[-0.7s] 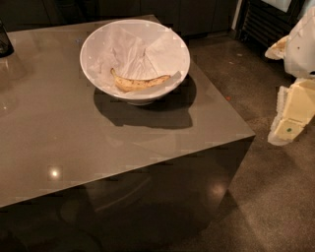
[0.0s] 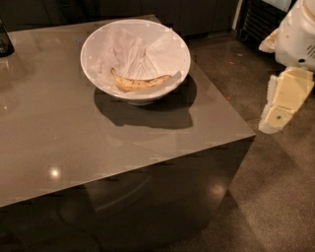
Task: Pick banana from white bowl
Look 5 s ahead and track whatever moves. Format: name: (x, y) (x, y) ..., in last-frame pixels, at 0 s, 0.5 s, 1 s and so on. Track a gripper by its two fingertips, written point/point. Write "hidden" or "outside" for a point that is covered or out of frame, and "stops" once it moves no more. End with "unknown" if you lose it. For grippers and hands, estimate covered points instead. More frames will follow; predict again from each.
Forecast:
robot gripper: (267, 129)/(262, 48) (256, 104)/(247, 33) (249, 92)/(240, 23) (240, 85)/(232, 16) (219, 75)/(209, 12) (199, 69)/(186, 10) (188, 66)/(174, 11) (176, 63)/(162, 12) (167, 64)/(154, 19) (162, 66)/(150, 26) (162, 72)/(148, 29)

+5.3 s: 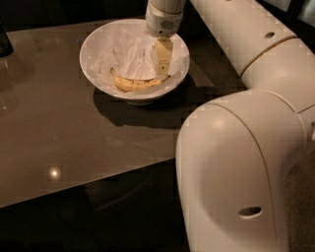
spotted yellow banana: (140, 83) (140, 83) (140, 83) (140, 83) (140, 83) (139, 82) (138, 81) (136, 81) (135, 81) (134, 80) (133, 78)
robot gripper: (161, 79)/(147, 32) (156, 84)/(144, 49) (153, 87)/(143, 58) (153, 89)/(143, 65) (153, 91)/(144, 72) (152, 90)/(145, 74) (152, 88)/(147, 76) (151, 88)/(147, 78) (149, 89)/(146, 78) (148, 88)/(145, 77) (149, 85)/(146, 74)

